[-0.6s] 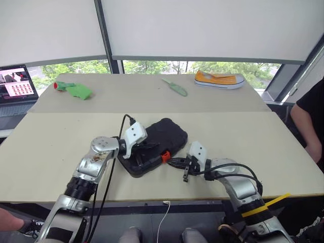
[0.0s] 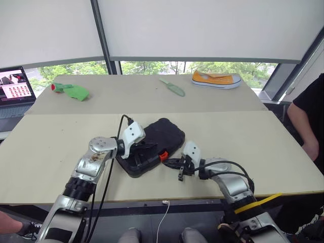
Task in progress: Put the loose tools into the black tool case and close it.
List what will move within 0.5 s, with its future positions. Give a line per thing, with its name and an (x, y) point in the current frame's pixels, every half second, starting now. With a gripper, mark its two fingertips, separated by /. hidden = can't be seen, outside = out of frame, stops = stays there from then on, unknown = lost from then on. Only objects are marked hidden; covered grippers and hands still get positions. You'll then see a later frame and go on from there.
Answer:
left gripper: (157, 145)/(155, 143) (153, 149)/(148, 140)
right gripper: (162, 162)/(163, 160) (169, 164)/(171, 159)

